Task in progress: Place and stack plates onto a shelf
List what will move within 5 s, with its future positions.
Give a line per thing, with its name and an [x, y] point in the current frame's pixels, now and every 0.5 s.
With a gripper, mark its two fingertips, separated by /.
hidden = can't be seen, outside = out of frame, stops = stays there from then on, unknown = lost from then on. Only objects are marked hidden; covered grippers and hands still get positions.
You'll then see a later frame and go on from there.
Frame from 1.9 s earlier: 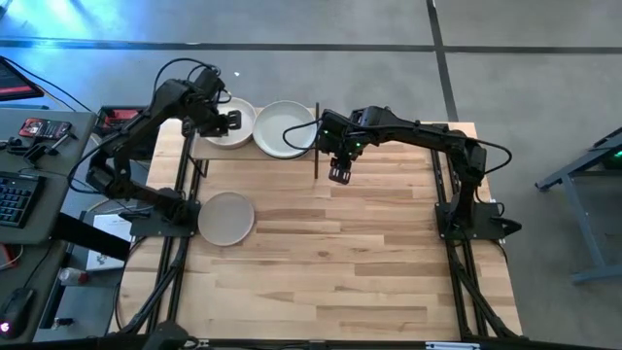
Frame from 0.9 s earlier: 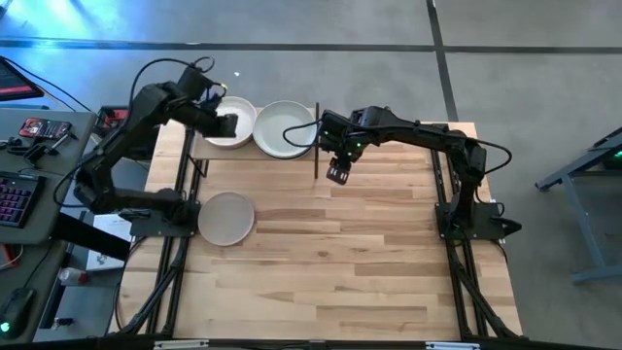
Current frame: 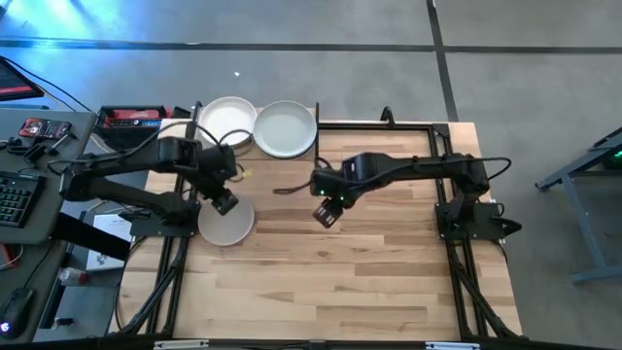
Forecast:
beige plate: [225, 219] [225, 219] [225, 219] [225, 219] [225, 219] [226, 219] [228, 217] [233, 202] [236, 180] [221, 131] [216, 110]
robot's left gripper: [228, 202]/[231, 205] [230, 219]/[232, 223] [233, 235]/[236, 239] [238, 238]/[240, 242] [239, 237]/[242, 241] [239, 238]/[240, 240] [240, 242]/[240, 243] [240, 234]/[240, 234] [234, 208]/[234, 208] [222, 155]/[222, 155] [217, 140]/[217, 140]
robot's right gripper: [330, 209]/[336, 203] [330, 219]/[337, 213] [329, 224]/[337, 219] [327, 222]/[334, 217] [326, 222]/[334, 217] [327, 222]/[334, 217] [326, 222]/[333, 217] [325, 221]/[333, 216] [326, 221]/[333, 215] [325, 208]/[332, 202] [326, 192]/[332, 185]

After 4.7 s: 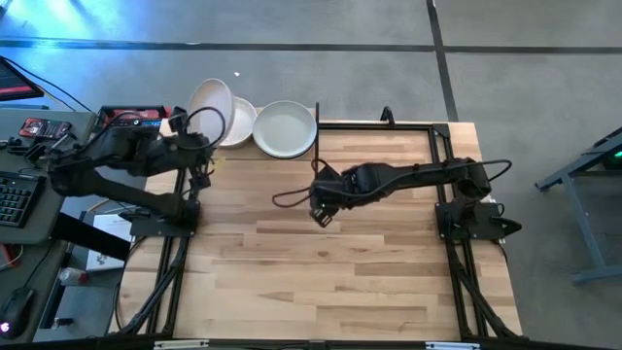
beige plate: [211, 112] [219, 109] [224, 111] [226, 116] [226, 119] [225, 121] [224, 123] stops
robot's left gripper: [215, 146]/[215, 146] [219, 139]/[219, 139] [226, 138]/[226, 138] [230, 138]/[230, 138] [232, 141]/[232, 141] [232, 139]/[232, 142] [223, 141]/[226, 147] [228, 142]/[230, 147] [228, 135]/[230, 140] [248, 142]/[250, 147] [252, 155]/[252, 161]
robot's right gripper: [325, 201]/[332, 194] [327, 189]/[332, 182] [327, 187]/[332, 180] [328, 187]/[333, 180] [328, 188]/[333, 180] [328, 188]/[333, 181] [330, 189]/[334, 181] [330, 189]/[334, 181] [330, 189]/[334, 181] [330, 187]/[334, 179] [320, 183]/[326, 177]

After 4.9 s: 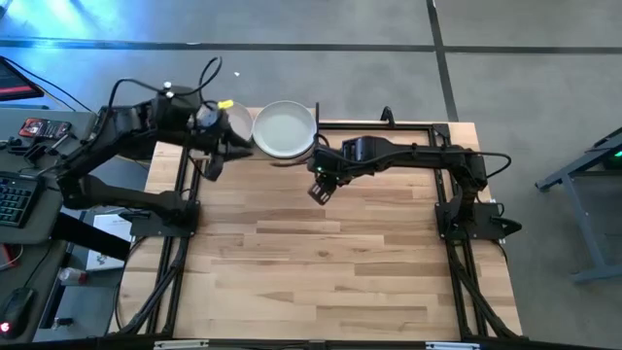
robot's left gripper: [253, 145]/[253, 152] [249, 193]/[246, 200] [242, 214]/[238, 221] [242, 217]/[239, 223] [246, 209]/[245, 215] stops
robot's right gripper: [323, 183]/[328, 176] [298, 178]/[305, 174] [275, 184]/[280, 180] [275, 185]/[280, 181] [275, 187]/[280, 183] [276, 175]/[279, 169] [340, 145]/[343, 136] [406, 144]/[408, 136] [422, 162]/[423, 155] [412, 182]/[412, 174] [398, 204]/[397, 197]

